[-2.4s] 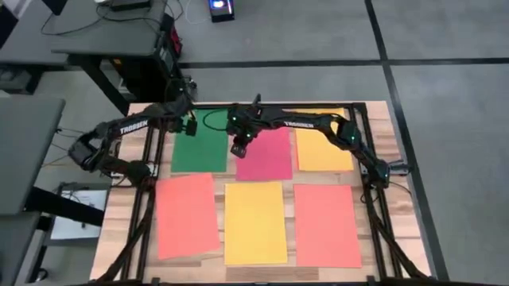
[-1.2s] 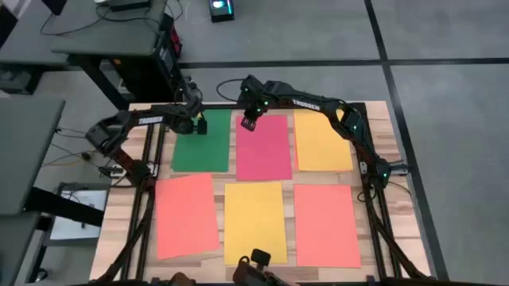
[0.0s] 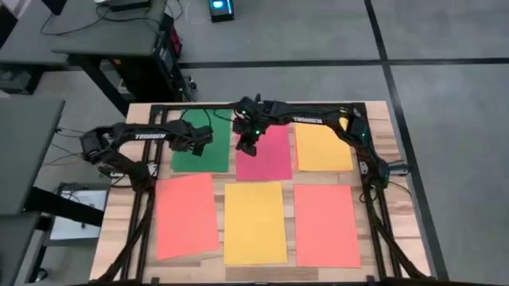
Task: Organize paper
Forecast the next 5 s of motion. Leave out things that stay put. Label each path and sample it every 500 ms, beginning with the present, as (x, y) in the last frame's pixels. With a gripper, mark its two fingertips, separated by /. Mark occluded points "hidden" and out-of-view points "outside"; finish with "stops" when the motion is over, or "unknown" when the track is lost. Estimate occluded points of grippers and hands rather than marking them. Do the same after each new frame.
left gripper: (194, 154)/(189, 146) (191, 155)/(187, 147) (188, 158)/(185, 150) (186, 159)/(183, 152) (185, 160)/(183, 153) stops
right gripper: (251, 141)/(248, 133) (254, 150)/(252, 142) (251, 156)/(249, 148) (247, 158)/(246, 150) (245, 157)/(243, 150) (243, 157)/(241, 150) (242, 160)/(239, 154) (242, 164)/(240, 159) stops

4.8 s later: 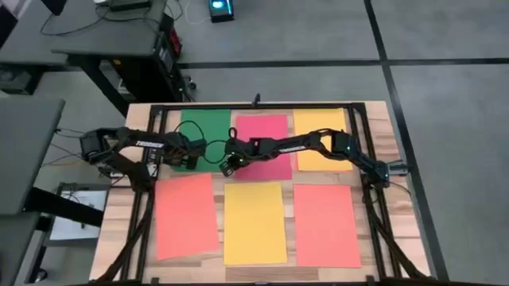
left gripper: (185, 164)/(181, 156) (185, 164)/(181, 156) (185, 164)/(182, 157) (182, 164)/(180, 157) (182, 164)/(180, 157) (182, 164)/(180, 157) (184, 164)/(182, 158) (184, 164)/(182, 157) (185, 162)/(182, 155) (197, 171)/(196, 163) (209, 184)/(211, 177)
right gripper: (243, 164)/(240, 159) (243, 164)/(240, 159) (243, 164)/(240, 159) (243, 164)/(240, 159) (242, 167)/(240, 161) (242, 169)/(239, 163) (241, 169)/(239, 164) (241, 169)/(239, 164) (241, 168)/(239, 162) (245, 161)/(243, 155) (254, 162)/(252, 156)

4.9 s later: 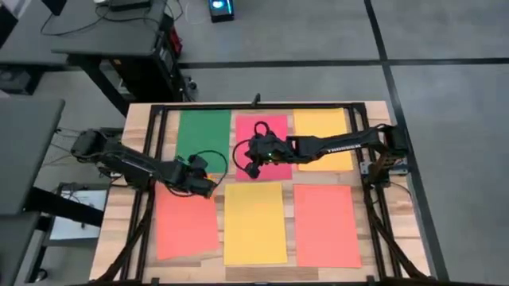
left gripper: (205, 185)/(207, 178) (220, 179)/(220, 172) (223, 173)/(223, 168) (222, 171)/(222, 166) (222, 170)/(222, 164) (210, 169)/(210, 163) (203, 198)/(205, 192) (205, 210)/(208, 205) (209, 211)/(212, 204) (213, 207)/(217, 200) (217, 203)/(221, 195)
right gripper: (254, 161)/(252, 155) (254, 162)/(253, 156) (255, 160)/(254, 154) (255, 159)/(253, 153) (255, 158)/(253, 152) (256, 158)/(255, 152) (253, 162)/(251, 156) (252, 165)/(251, 159) (260, 168)/(259, 161) (274, 171)/(272, 162) (288, 173)/(285, 164)

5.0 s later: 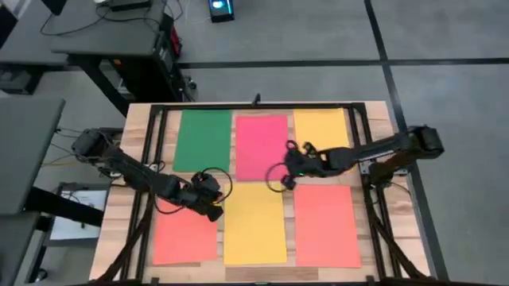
yellow paper sheet: (323, 139) (323, 139) (323, 139) (323, 139) (323, 139) (322, 139) (317, 140) (304, 145) (289, 162) (274, 180) (270, 185)
left gripper: (217, 203)/(221, 195) (237, 179)/(238, 174) (244, 173)/(241, 166) (244, 172)/(242, 166) (244, 172)/(242, 166) (244, 172)/(242, 166) (247, 171)/(245, 164) (253, 168)/(252, 159) (251, 172)/(250, 160) (249, 176)/(248, 162) (246, 172)/(246, 167)
right gripper: (288, 173)/(285, 164) (305, 176)/(302, 163) (297, 179)/(295, 159) (296, 175)/(293, 156) (296, 170)/(292, 153) (295, 165)/(291, 151) (292, 154)/(288, 144) (287, 141)/(284, 136) (289, 157)/(287, 153) (291, 173)/(289, 170) (290, 180)/(288, 177)

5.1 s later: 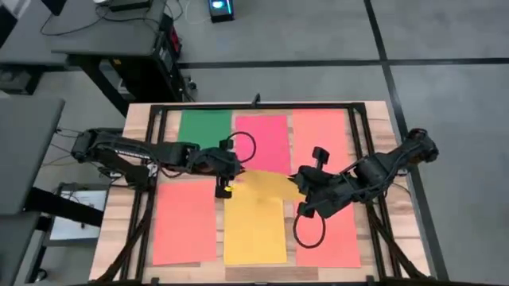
yellow paper sheet: (270, 185) (270, 181) (259, 187) (253, 187) (247, 188) (240, 188) (240, 188) (240, 188) (237, 192) (232, 200) (231, 205)
yellow paper sheet: (254, 223) (254, 223) (254, 223) (254, 223) (254, 223) (254, 223) (254, 223) (254, 223) (256, 228) stops
left gripper: (245, 171)/(245, 168) (243, 165)/(243, 163) (240, 179)/(240, 176) (242, 193)/(242, 190) (243, 207)/(244, 204) (245, 222)/(246, 218) (259, 206)/(259, 203) (261, 210)/(261, 207) (257, 216)/(257, 213) (248, 223)/(249, 220) (244, 225)/(245, 222)
right gripper: (289, 180)/(288, 178) (293, 202)/(294, 186) (294, 204)/(297, 184) (288, 210)/(289, 194) (282, 215)/(281, 204) (276, 221)/(273, 214) (270, 212)/(267, 207) (271, 211)/(269, 207) stops

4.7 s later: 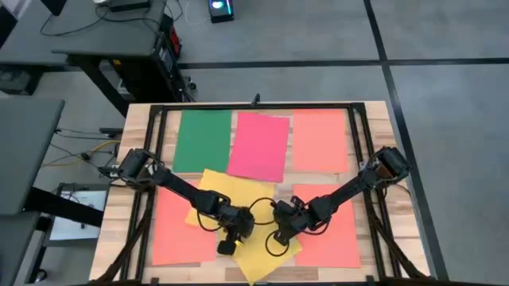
yellow paper sheet: (231, 204) (231, 205) (231, 206) (232, 212) stops
left gripper: (245, 226)/(247, 223) (243, 225)/(244, 222) (247, 219)/(247, 216) (248, 222)/(249, 219) (245, 228)/(246, 225) (245, 227)/(246, 223) (243, 215)/(244, 212) (236, 187)/(236, 184) (226, 171)/(226, 168) (222, 179)/(221, 176) (222, 186)/(222, 182)
right gripper: (273, 207)/(271, 203) (273, 207)/(271, 203) (276, 218)/(274, 212) (277, 225)/(275, 217) (275, 223)/(273, 214) stops

